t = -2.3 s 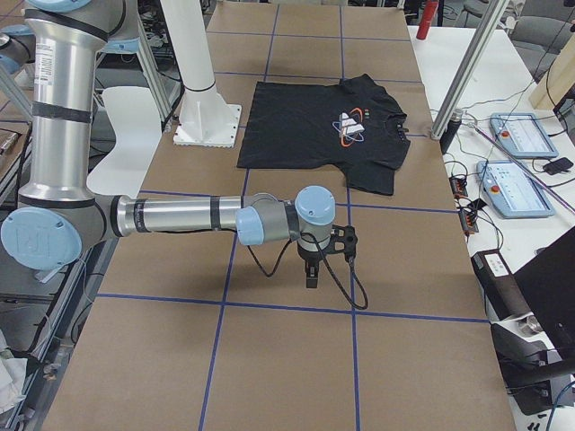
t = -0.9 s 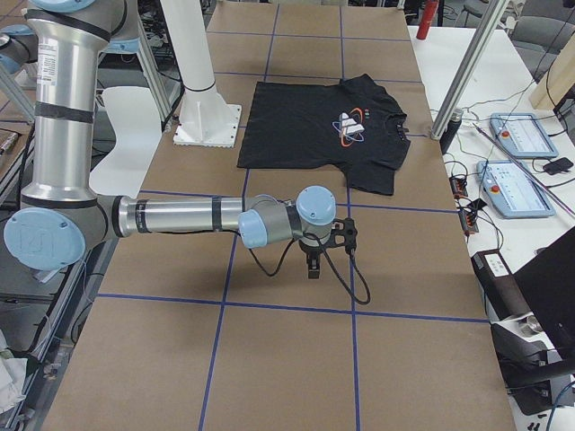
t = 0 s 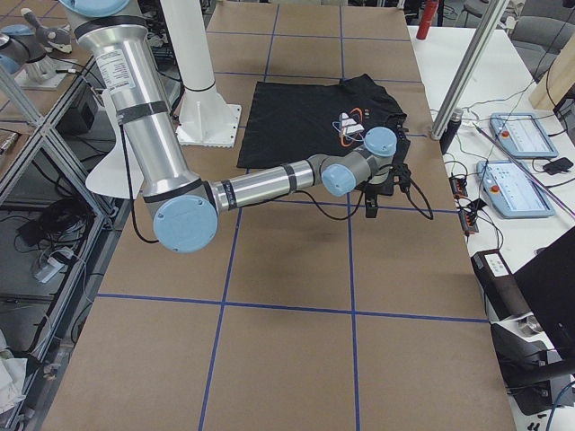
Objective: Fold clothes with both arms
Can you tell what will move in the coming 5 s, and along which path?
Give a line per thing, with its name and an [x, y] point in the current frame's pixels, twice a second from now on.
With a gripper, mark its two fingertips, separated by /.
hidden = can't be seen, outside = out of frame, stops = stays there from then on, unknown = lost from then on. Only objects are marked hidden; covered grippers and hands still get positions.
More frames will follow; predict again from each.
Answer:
robot's right gripper: [366, 193]/[368, 216] [383, 179]/[387, 200] [397, 175]/[400, 194] [399, 185]/[400, 199] [394, 185]/[395, 198] [393, 188]/[394, 200] [393, 190]/[394, 200] [392, 190]/[393, 199] [393, 190]/[393, 190] [386, 166]/[386, 166] [370, 141]/[370, 141]

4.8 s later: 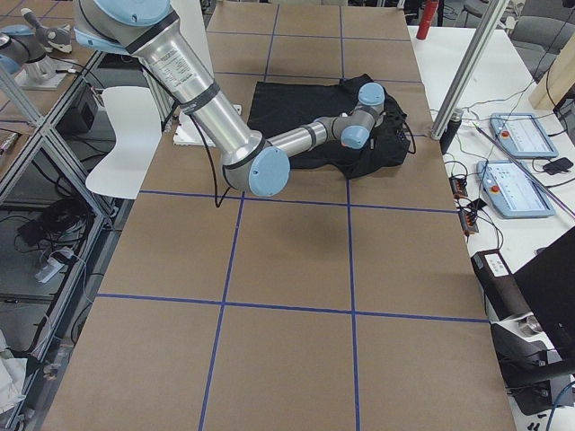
robot's left gripper: outside outside outside outside [329, 2]/[323, 7] [346, 22]/[340, 27] [363, 48]/[356, 52] [366, 64]/[362, 68] [369, 68]/[365, 71] stops
robot's right gripper: [372, 146]/[372, 146] [372, 136]/[372, 136] [374, 133]/[374, 134] [374, 132]/[374, 133] [374, 126]/[373, 133] [362, 105]/[359, 121] [343, 108]/[339, 125] [336, 114]/[332, 132] [335, 115]/[331, 133] [335, 115]/[331, 133] [330, 122]/[326, 140]

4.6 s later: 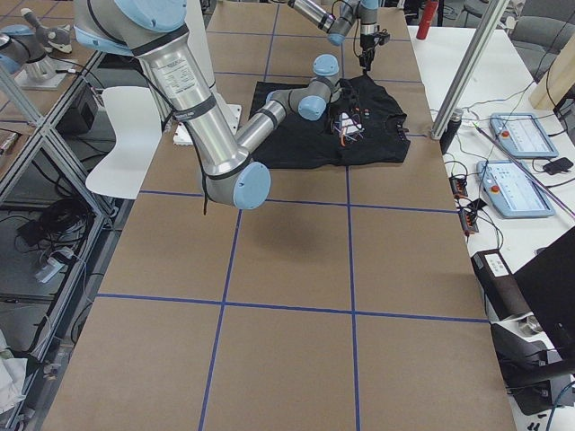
robot's left gripper: [367, 72]/[363, 74] [368, 72]/[364, 75] [367, 74]/[364, 77] [366, 76]/[364, 77] [366, 75]/[366, 75] [365, 70]/[365, 70] [361, 87]/[361, 87] [370, 95]/[370, 95] [372, 95]/[371, 97] [362, 84]/[362, 86] [341, 73]/[342, 73]
robot's right gripper: [335, 116]/[331, 134] [330, 122]/[326, 141] [329, 123]/[325, 141] [329, 123]/[325, 141] [329, 123]/[325, 141] [329, 122]/[325, 141] [329, 124]/[325, 142] [329, 124]/[325, 143] [329, 124]/[325, 143] [319, 132]/[311, 149] [282, 145]/[268, 160]

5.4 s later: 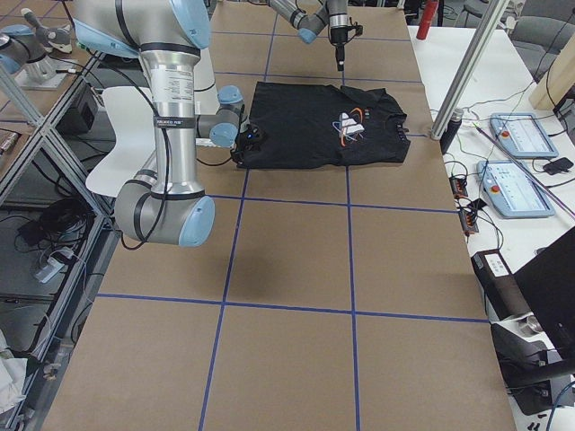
robot's left gripper: [339, 72]/[340, 73] [338, 73]/[339, 74] [338, 76]/[339, 77] [337, 76]/[339, 77] [337, 76]/[338, 77] [334, 75]/[336, 76] [306, 66]/[308, 66] [270, 74]/[276, 77] [262, 79]/[267, 85] stops
robot's right gripper: [258, 152]/[244, 165] [246, 159]/[233, 172] [244, 160]/[232, 171] [242, 161]/[232, 171] [241, 164]/[237, 168] [239, 164]/[239, 164] [236, 161]/[236, 161] stops

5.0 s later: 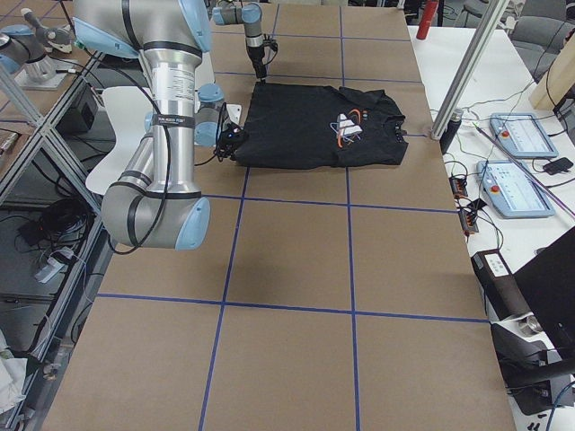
black printed T-shirt: [322, 127] [322, 127] [320, 127] [318, 127] [320, 128] [324, 129] [328, 131] [333, 130] [339, 129] [344, 128] [346, 129]
robot's left gripper: [259, 79]/[263, 85] [254, 82]/[258, 86] [255, 84]/[256, 85] [255, 78]/[255, 78] [248, 70]/[248, 70] [250, 58]/[251, 58] [283, 60]/[283, 60] [322, 62]/[323, 62] [349, 63]/[349, 63] [362, 75]/[362, 75] [369, 80]/[370, 80]
robot's right gripper: [233, 159]/[233, 159] [232, 157]/[232, 157] [233, 157]/[232, 157] [232, 156]/[232, 156] [222, 150]/[221, 150] [226, 143]/[226, 143] [272, 148]/[272, 148] [320, 146]/[320, 146] [347, 154]/[347, 154] [364, 160]/[364, 160] [369, 168]/[369, 168]

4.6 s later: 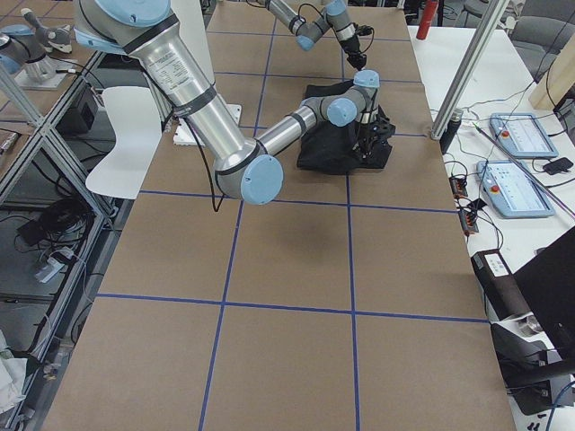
robot's left gripper: [363, 76]/[363, 76] [370, 81]/[370, 81] [371, 76]/[376, 77] [373, 73]/[378, 74] [373, 71]/[379, 72] [369, 66]/[375, 66] stops
robot's right gripper: [365, 161]/[365, 161] [370, 169]/[369, 169] [380, 157]/[371, 164] [354, 145]/[338, 157] [325, 147]/[309, 160] [315, 149]/[298, 161] [308, 154]/[294, 165] [301, 161]/[300, 162] [298, 162]/[298, 162] [302, 161]/[300, 162] [307, 158]/[295, 167]

